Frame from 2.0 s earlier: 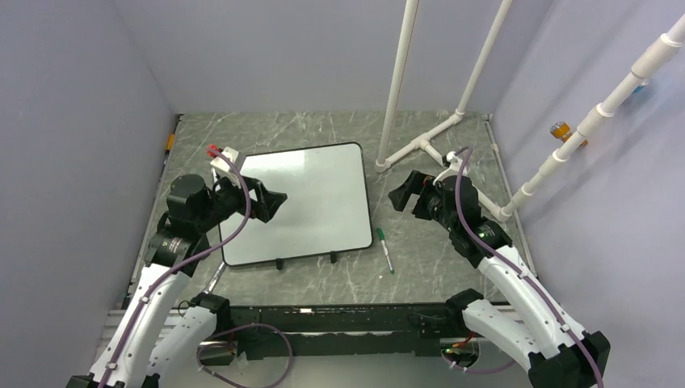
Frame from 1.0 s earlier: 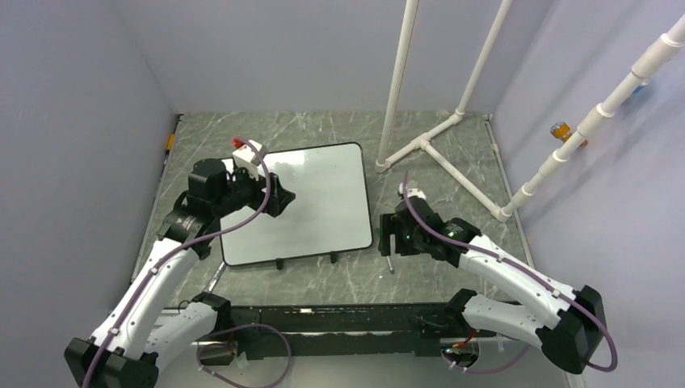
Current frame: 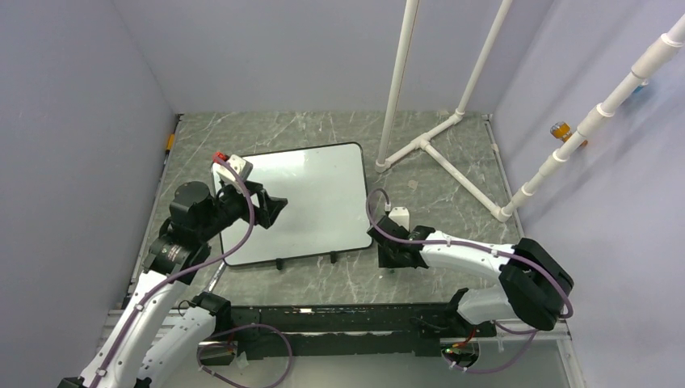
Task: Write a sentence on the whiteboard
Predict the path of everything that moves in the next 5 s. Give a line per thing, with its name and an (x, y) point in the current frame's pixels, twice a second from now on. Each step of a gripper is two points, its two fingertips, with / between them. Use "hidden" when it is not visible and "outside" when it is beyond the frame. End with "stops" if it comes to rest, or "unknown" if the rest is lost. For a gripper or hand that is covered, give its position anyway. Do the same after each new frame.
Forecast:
white marker pen: (385, 251) (386, 250) (384, 238) (362, 213) (338, 220) (332, 218) (327, 216) (324, 213) (318, 200) (315, 179) (312, 171)
green marker cap: hidden hidden hidden (354, 197) (327, 207) hidden hidden hidden hidden hidden hidden
robot's left gripper: (262, 185)/(286, 199) (267, 185)/(291, 201) (292, 193)/(308, 211) (314, 187)/(322, 196) (319, 200)/(326, 203) (318, 208)/(326, 209) (321, 212)/(325, 212) (323, 213)/(324, 213) (315, 191)/(315, 191) (302, 167)/(302, 167) (300, 159)/(300, 159)
robot's right gripper: (384, 260)/(396, 260) (390, 259)/(390, 259) (389, 243)/(390, 242) (364, 227)/(365, 226) (345, 232)/(346, 231) (342, 233)/(342, 233) (335, 230)/(336, 230) (334, 232)/(335, 232) (321, 220)/(352, 207) (328, 174)/(342, 170) (314, 175)/(321, 168)

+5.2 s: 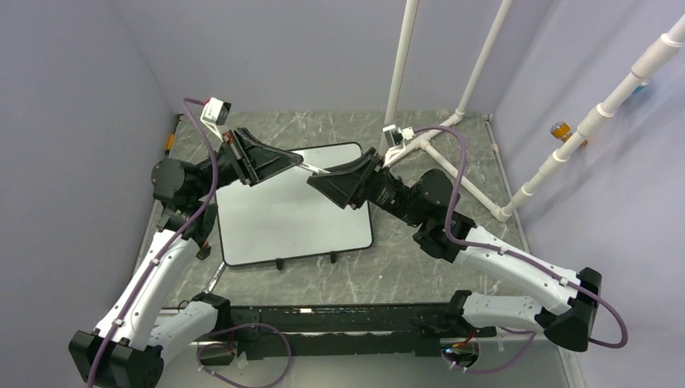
white marker pen: (310, 168) (307, 168) (307, 168) (306, 168) (307, 170) (315, 173) (324, 177) (320, 176) (320, 178) (331, 181) (353, 179)
robot's right gripper: (309, 177)/(313, 172) (308, 167)/(311, 164) (305, 169)/(307, 167) (304, 168)/(306, 166) (303, 168)/(304, 167) (317, 172)/(318, 170) (319, 174)/(320, 173) (316, 174)/(317, 173) (314, 173)/(315, 172) (323, 182)/(324, 181) (350, 180)/(351, 179)

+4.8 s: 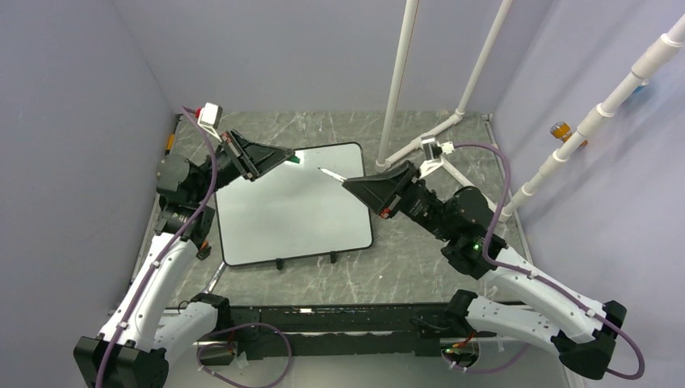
white marker pen: (345, 181) (371, 175) (409, 165) (416, 171) (422, 174) (425, 176) (428, 174) (419, 177) (414, 179) (410, 182) (408, 184)
green marker cap: (292, 159) (316, 167) (372, 214) (409, 248) (412, 257) (416, 265) stops
robot's left gripper: (292, 150)/(292, 150) (316, 159)/(316, 159) (378, 213)/(379, 213) (416, 248)/(416, 248) (411, 250)/(421, 255) (403, 230)/(419, 244) (317, 171)/(340, 190) (255, 144)/(282, 151) (228, 140)/(254, 136) (222, 155)/(245, 147) (214, 162)/(237, 151)
robot's right gripper: (345, 181)/(346, 179) (371, 174)/(372, 173) (407, 162)/(408, 161) (414, 170)/(416, 169) (416, 172)/(418, 172) (421, 174)/(423, 173) (425, 172)/(426, 171) (415, 175)/(417, 174) (410, 178)/(412, 177) (405, 181)/(407, 181) (404, 181)/(407, 181)

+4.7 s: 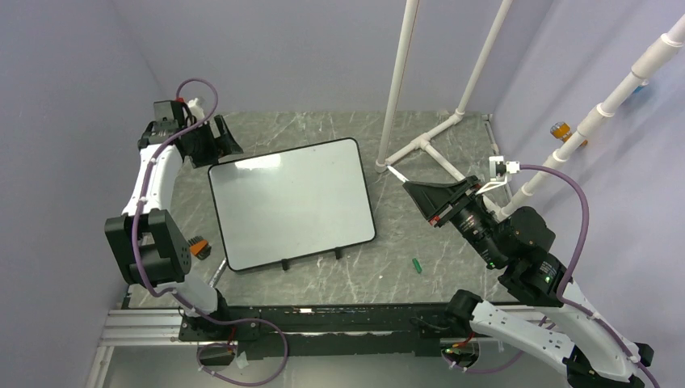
white marker pen: (409, 183) (408, 184) (407, 184) (407, 184) (405, 184) (396, 184) (378, 187) (363, 194) (353, 200) (333, 213) (322, 219)
black-framed whiteboard: (292, 203) (294, 204) (302, 206) (317, 207) (326, 204) (338, 206) (339, 213) (348, 211) (349, 211) (341, 215) (338, 217)
robot's left gripper: (218, 160)/(241, 151) (213, 167)/(236, 156) (221, 179)/(242, 168) (248, 179)/(269, 171) (257, 169)/(276, 169) (273, 171)/(275, 171) (272, 188)/(274, 190) (280, 194)/(282, 197) (279, 195)/(282, 198) (272, 198)/(274, 202) (266, 193)/(266, 193)
robot's right gripper: (405, 181)/(407, 181) (404, 182)/(406, 181) (402, 183)/(404, 182) (403, 183)/(405, 183) (401, 183)/(403, 182) (393, 183)/(395, 182) (374, 186)/(376, 185) (358, 192)/(361, 191) (349, 199)/(351, 198) (328, 210)/(330, 208) (308, 223)/(311, 220)

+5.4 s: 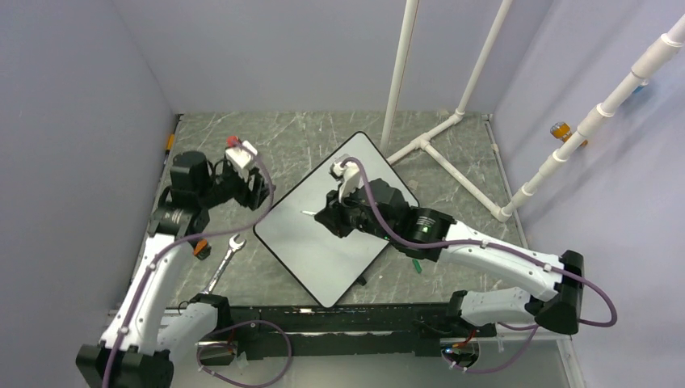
white marker pen: (322, 217) (356, 208) (364, 211) (360, 213) (331, 218) (307, 222) (299, 220) stops
robot's left gripper: (258, 170)/(274, 186) (286, 179)/(293, 185) (296, 193)/(300, 194) (306, 191)/(306, 191) stops
robot's right gripper: (316, 215)/(319, 213) (354, 207)/(357, 205) (360, 209)/(363, 208) (360, 213)/(362, 211) (328, 223)/(330, 221) (301, 223)/(304, 220) (290, 220)/(293, 218) (293, 222)/(295, 220) (302, 230)/(304, 228) (288, 217)/(290, 214) (288, 217)/(291, 215)

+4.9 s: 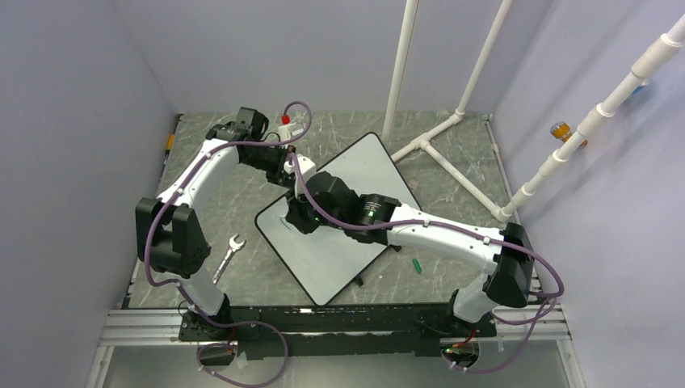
white marker pen: (294, 219) (299, 222) (314, 230) (314, 226) (312, 220) (313, 217) (314, 216) stops
robot's right gripper: (288, 217)/(290, 215) (293, 222)/(295, 219) (308, 229)/(310, 227) (297, 219)/(300, 217) (296, 214)/(299, 212) (306, 219)/(309, 217) (307, 218)/(309, 216) (309, 213)/(312, 211) (304, 213)/(307, 211) (307, 218)/(310, 217) (312, 220)/(315, 218)

